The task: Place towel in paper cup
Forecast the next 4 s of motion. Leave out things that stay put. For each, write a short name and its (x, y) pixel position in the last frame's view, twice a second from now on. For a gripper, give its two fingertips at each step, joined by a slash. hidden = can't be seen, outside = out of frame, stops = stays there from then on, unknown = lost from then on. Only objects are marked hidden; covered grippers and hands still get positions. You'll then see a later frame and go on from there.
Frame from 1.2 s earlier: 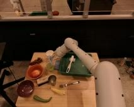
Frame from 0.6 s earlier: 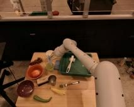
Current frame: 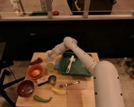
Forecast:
small blue towel: (49, 57) (48, 54) (47, 53) (46, 53) (47, 53) (48, 54) (48, 55) (49, 57) (49, 57)
robot's right gripper: (51, 55)/(50, 55) (50, 52)/(49, 52) (48, 52)/(48, 51) (48, 52)/(48, 51) (49, 52)/(48, 51) (50, 55)/(48, 49) (51, 56)/(49, 48) (52, 57)/(49, 48) (53, 58)/(50, 48)

